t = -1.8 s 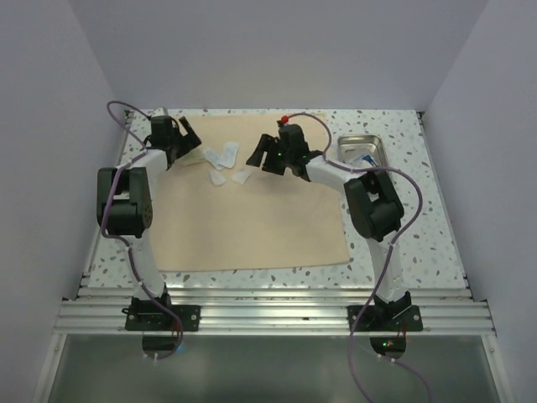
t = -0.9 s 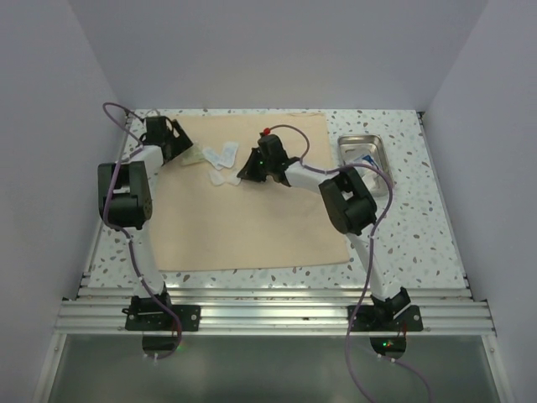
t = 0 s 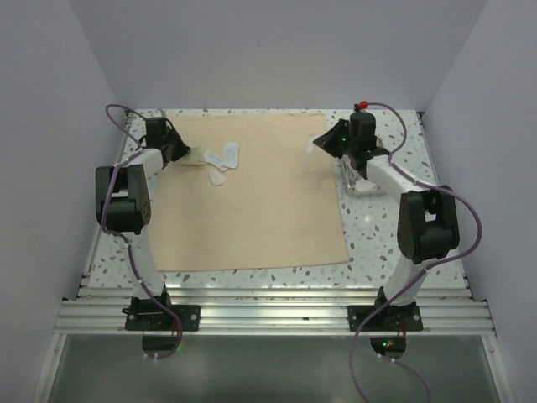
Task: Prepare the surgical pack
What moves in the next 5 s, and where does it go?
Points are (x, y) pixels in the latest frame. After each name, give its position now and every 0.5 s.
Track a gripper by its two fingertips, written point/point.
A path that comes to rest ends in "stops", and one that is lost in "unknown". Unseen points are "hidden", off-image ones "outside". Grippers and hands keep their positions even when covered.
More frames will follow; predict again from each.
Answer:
pale green packet: (192, 157) (257, 139) (314, 136) (347, 157) (358, 165) (357, 159) (357, 156) (357, 155) (357, 155) hidden (357, 154)
small white gauze pad: (312, 144) (335, 161) (350, 172) (351, 173) (351, 173) (351, 173) (351, 173) (351, 173) (351, 173) (351, 173) hidden
robot's left gripper: (190, 149)/(190, 149) (238, 121)/(238, 121) (321, 134)/(321, 134) (350, 149)/(350, 149) (355, 154)/(369, 157) (306, 115)/(326, 117) (218, 131)/(239, 125) (205, 158)/(228, 152) (206, 165)/(230, 159) (212, 168)/(226, 161) (222, 162)/(222, 162)
robot's right gripper: (314, 142)/(314, 142) (352, 157)/(352, 157) (367, 157)/(376, 164) (386, 147)/(394, 155) (387, 147)/(395, 155) (358, 163)/(361, 167) (351, 170)/(353, 173) (351, 150)/(356, 154) (323, 139)/(333, 144) (295, 148)/(305, 153) (265, 152)/(274, 157)

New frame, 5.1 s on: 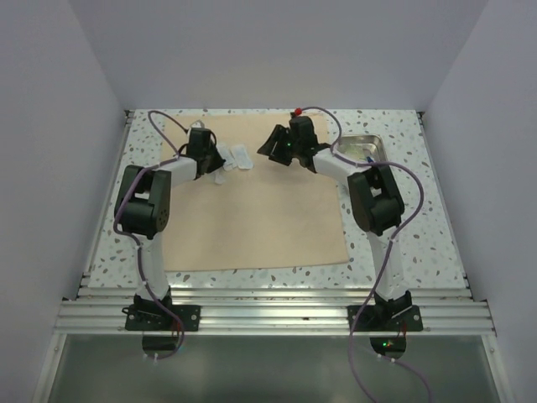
long white packet: (225, 157) (211, 139) (201, 131) (205, 132) (265, 137) (329, 142) (358, 153) (366, 167) (362, 170) hidden (362, 168)
long white packet: (242, 157) (241, 156) (239, 156) (245, 158) (316, 137) (360, 146) (368, 167) (374, 175) (373, 177) hidden (374, 176)
robot's left gripper: (222, 163)/(222, 163) (213, 139)/(213, 139) (200, 142)/(200, 142) (201, 138)/(201, 138) (254, 141)/(254, 141) (338, 146)/(338, 146) (352, 157)/(352, 157) (356, 167)/(369, 169) (294, 136)/(320, 135) (203, 176)/(227, 166) (162, 182)/(185, 166)
robot's right gripper: (259, 152)/(270, 157) (254, 160)/(264, 166) (244, 160)/(251, 165) (247, 164)/(247, 164) (325, 129)/(325, 129) (363, 156)/(363, 156) (372, 162)/(382, 171) (384, 153)/(394, 163) (372, 151)/(381, 160) (289, 156)/(302, 162) (234, 178)/(243, 185)

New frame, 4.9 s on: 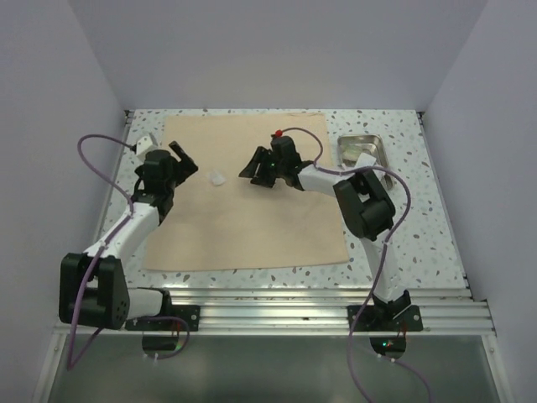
steel tray: (365, 165) (365, 165) (365, 165) (365, 165) (365, 165) (365, 165) (362, 165) (358, 165) (354, 165) (353, 167) (317, 166)
pale green packet: (357, 154) (357, 154) (357, 154) (357, 154) hidden (357, 154) (353, 153) (349, 153) (344, 153) (339, 159) (301, 164)
small white gauze pad: (217, 177) (214, 177) (214, 177) (215, 178) (270, 150) (334, 151) (348, 159) (346, 165) (345, 171) (346, 176) (321, 178)
long white packet: (362, 168) (362, 168) (362, 168) (362, 168) hidden (360, 171) (360, 171) (359, 170) (358, 170) (360, 177) (332, 168)
long white packet: (374, 176) (374, 176) (374, 176) (374, 176) hidden (373, 176) (371, 176) (368, 176) (366, 175) (366, 179) (339, 172)
clear packet with blue item: hidden hidden hidden hidden hidden hidden hidden hidden hidden (354, 160) (316, 160)
robot's left gripper: (168, 176)/(191, 160) (154, 189)/(175, 171) (154, 197)/(175, 179) (153, 195)/(174, 177) (156, 194)/(176, 177) (162, 193)/(182, 176) (161, 194)/(182, 177) (159, 196)/(180, 178) (156, 196)/(177, 178) (156, 197)/(177, 179) (160, 197)/(181, 180)
robot's right gripper: (241, 175)/(251, 181) (216, 179)/(225, 186) (215, 176)/(224, 183) (221, 180)/(221, 180) (263, 158)/(263, 158) (346, 140)/(346, 140) (354, 166)/(363, 176) (370, 182)/(377, 195) (373, 192)/(373, 192) (374, 194)/(374, 194) (347, 174)/(348, 174)

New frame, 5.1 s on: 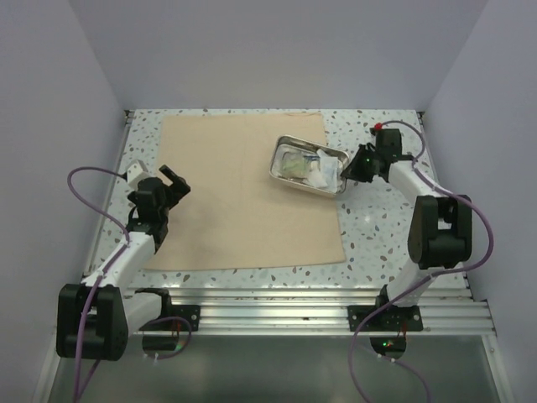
tan wrapping cloth: (244, 192) (244, 192) (244, 192) (244, 192) (244, 192) (244, 192) (245, 192) (259, 190) (278, 193) (284, 195) (284, 195)
steel tray: (310, 166) (292, 192) (287, 202) (286, 203) (286, 203) (286, 203) (287, 204) (294, 208) (297, 220) (297, 225) (297, 225)
pale green packet: (294, 165) (283, 206) (284, 219) (284, 220) (284, 220) (284, 220) (284, 221) (284, 223) (280, 232) stops
small white gauze pad: (316, 179) (305, 199) (302, 205) (301, 206) (301, 207) (301, 207) (301, 207) (306, 214) (306, 232) (305, 238) (305, 238)
long white packet: (326, 166) (303, 182) (295, 188) (295, 190) (294, 190) (294, 190) (295, 190) (304, 198) (308, 216) (309, 222) (309, 222)
long white packet: (334, 170) (310, 182) (302, 186) (303, 189) (303, 189) (303, 189) (303, 189) (313, 198) (319, 217) (320, 223) (320, 223)
clear packet with blue item: (309, 160) (286, 190) (279, 202) (279, 203) (279, 203) (279, 203) (279, 204) (285, 205) (289, 216) stops
robot's left gripper: (161, 196)/(182, 179) (168, 198)/(188, 183) (171, 199)/(191, 184) (160, 210)/(180, 191) (150, 231)/(168, 208) (150, 243)/(168, 220) (153, 252)/(170, 231) (164, 218)/(167, 215) (174, 185)/(180, 181) (162, 174)/(182, 165) (192, 188)/(213, 182)
robot's right gripper: (342, 175)/(342, 175) (315, 178)/(315, 178) (307, 178)/(309, 177) (317, 152)/(328, 149) (316, 145)/(330, 148) (317, 142)/(325, 145) (318, 146)/(318, 146) (347, 158)/(347, 158) (365, 194)/(365, 194) (374, 184)/(387, 195) (332, 203)/(346, 205)

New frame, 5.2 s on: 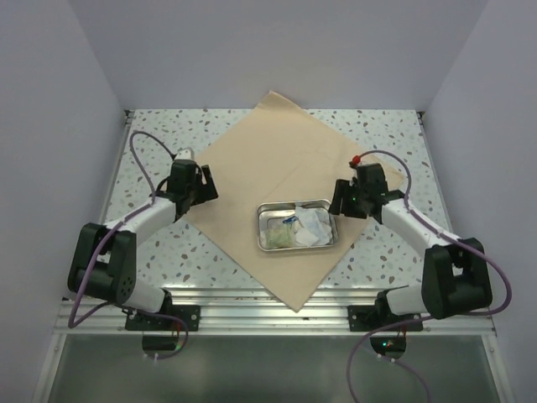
tan wrapping cloth: (284, 195) (284, 195) (284, 195) (284, 195) (284, 195) (284, 195) (284, 195) (284, 195) (284, 195) (283, 191) (282, 182)
steel tray: (297, 225) (295, 223) (283, 210) stops
pale green packet: (279, 236) (277, 231) (265, 219) (264, 218) (263, 218) (263, 218) (263, 218) (263, 218) (263, 218) hidden hidden
small white gauze pad: (305, 238) (303, 234) (291, 222) (289, 221) (288, 221) (288, 221) (288, 221) (288, 221) (288, 221) hidden hidden
long white packet: (309, 222) (308, 218) (296, 208) (294, 207) (293, 206) (293, 206) (293, 206) (293, 206) (293, 206) hidden hidden
long white packet: (320, 223) (318, 222) (306, 210) (305, 209) (304, 209) (303, 208) (303, 208) (303, 208) (303, 208) hidden hidden
clear packet with blue item: (289, 220) (288, 216) (276, 204) (274, 203) (274, 203) (274, 203) (274, 203) (274, 203) (274, 203) hidden hidden
robot's left gripper: (193, 196)/(214, 190) (187, 201)/(208, 194) (184, 203)/(206, 195) (178, 203)/(199, 194) (169, 192)/(188, 181) (160, 188)/(178, 176) (167, 182)/(186, 172) (169, 180)/(189, 170) (167, 178)/(187, 167) (179, 177)/(199, 168) (194, 191)/(214, 184)
robot's right gripper: (329, 211)/(344, 213) (329, 222)/(329, 222) (316, 210)/(316, 210) (312, 205)/(322, 206) (323, 226)/(331, 226) (294, 265)/(302, 260) (293, 313)/(301, 302) (291, 312)/(301, 299) (293, 304)/(293, 304) (275, 257)/(275, 257) (264, 199)/(264, 199)

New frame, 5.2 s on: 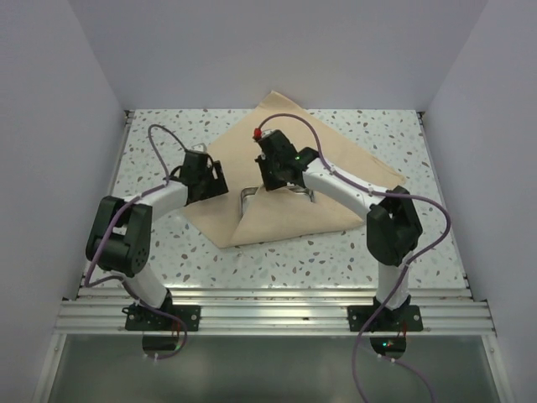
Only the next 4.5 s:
robot's left gripper: (206, 194)/(226, 188) (221, 194)/(241, 190) (220, 188)/(241, 184) (213, 178)/(234, 175) (210, 169)/(233, 165) (217, 170)/(242, 164) (223, 178)/(247, 172) (227, 180)/(249, 175) (233, 179)/(251, 177) (237, 183)/(251, 182)
robot's right gripper: (267, 185)/(267, 185) (271, 172)/(271, 172) (275, 171)/(275, 171) (267, 164)/(279, 162) (270, 155)/(293, 152) (267, 159)/(283, 159) (267, 159)/(280, 160) (270, 169)/(278, 170) (276, 176)/(276, 176) (278, 175)/(278, 175)

